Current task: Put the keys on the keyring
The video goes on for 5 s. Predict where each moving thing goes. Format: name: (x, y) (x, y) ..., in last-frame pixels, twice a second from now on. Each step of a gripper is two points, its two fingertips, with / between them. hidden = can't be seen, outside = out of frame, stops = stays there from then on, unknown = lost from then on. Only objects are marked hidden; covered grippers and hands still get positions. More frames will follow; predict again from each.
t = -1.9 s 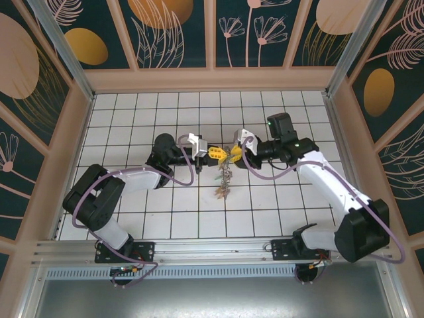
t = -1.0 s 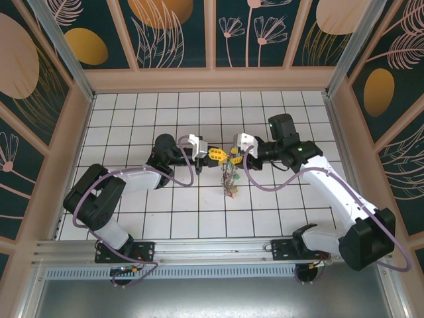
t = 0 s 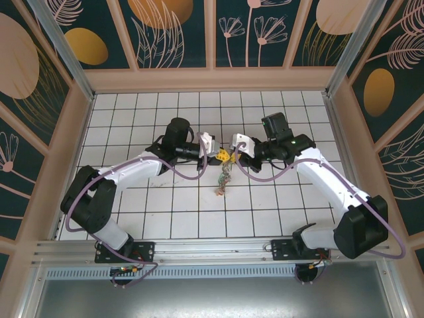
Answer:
key with green tag: (222, 182) (223, 177) (224, 175) (225, 180) (225, 182) (221, 182) (215, 180) (221, 187) (231, 182) (226, 182) (222, 183)
robot's right gripper: (232, 160)/(232, 160) (234, 162)/(234, 157) (231, 161)/(231, 161) (240, 163)/(241, 154) (233, 163)/(233, 161) (231, 161)/(231, 161) (231, 160)/(231, 156) (234, 158)/(235, 154) (232, 164)/(233, 159) (232, 163)/(232, 161) (234, 163)/(234, 163)

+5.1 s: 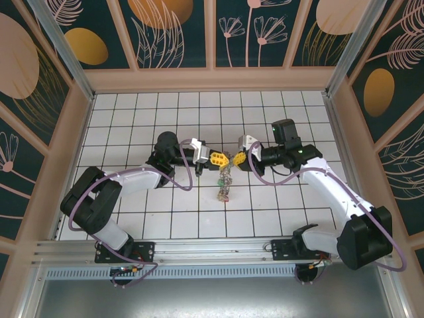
key with green tag: (221, 183) (220, 184) (216, 182) (213, 180) (228, 176) (231, 170) (231, 171) (229, 172) (228, 172) stops

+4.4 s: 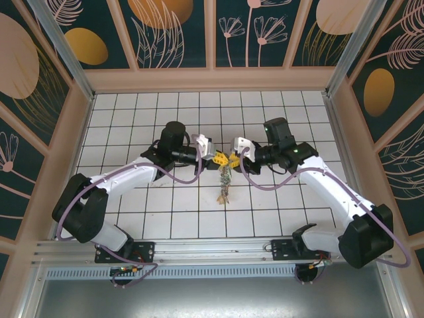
large metal keyring with tagged keys: (225, 180) (225, 179) (226, 178) (227, 177) (227, 176) (225, 175) (217, 174) (228, 183) (228, 175) (231, 174) (231, 177)
robot's left gripper: (227, 162)/(227, 163) (227, 162)/(227, 163) (227, 162)/(227, 163) (227, 161)/(227, 162) (228, 160)/(228, 160) (230, 160)/(230, 160) (231, 160)/(231, 160) (236, 163)/(236, 163) (236, 160)/(236, 160) (230, 155)/(230, 159) (226, 159)/(226, 164)

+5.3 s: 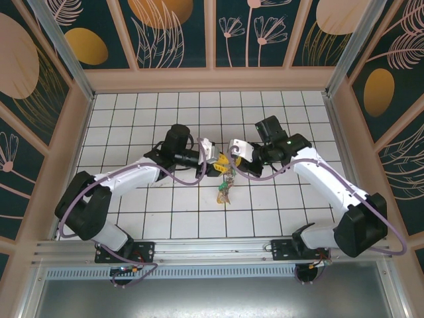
robot's left gripper: (228, 163)/(227, 169) (230, 164)/(230, 170) (231, 162)/(231, 167) (232, 165)/(232, 166) (230, 167)/(230, 168) (231, 163)/(231, 163) stops

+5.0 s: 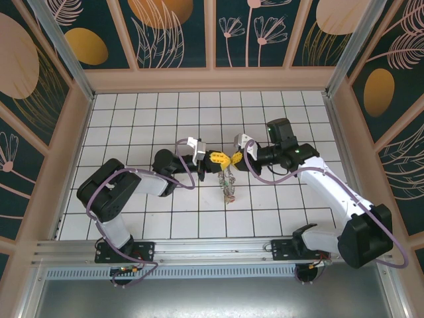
large metal keyring with tagged keys: (227, 180) (228, 180) (230, 181) (231, 180) (230, 179) (219, 180) (226, 178) (236, 176) (227, 182) stops
key with green tag: (224, 187) (225, 188) (226, 188) (229, 185) (232, 173) (230, 171) (231, 168) (235, 168) (233, 170) (229, 176) (226, 182)
robot's right gripper: (230, 163)/(230, 163) (234, 165)/(235, 159) (237, 164)/(237, 161) (235, 163)/(236, 162) (231, 163)/(231, 162) (231, 165)/(231, 162) (238, 167)/(239, 160) (235, 167)/(236, 161) (234, 164)/(234, 161) stops

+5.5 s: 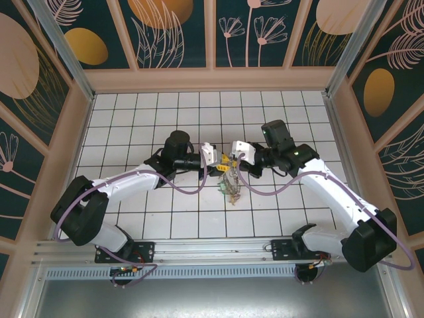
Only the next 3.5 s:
key with green tag: (223, 187) (227, 182) (230, 176) (233, 171) (233, 171) (233, 170) (234, 168) (236, 166)
robot's right gripper: (233, 163)/(233, 163) (232, 165)/(232, 165) (236, 164)/(237, 161) (238, 172)/(239, 164) (235, 175)/(236, 165) (232, 175)/(233, 168) (232, 171)/(232, 171) (235, 168)/(235, 167)

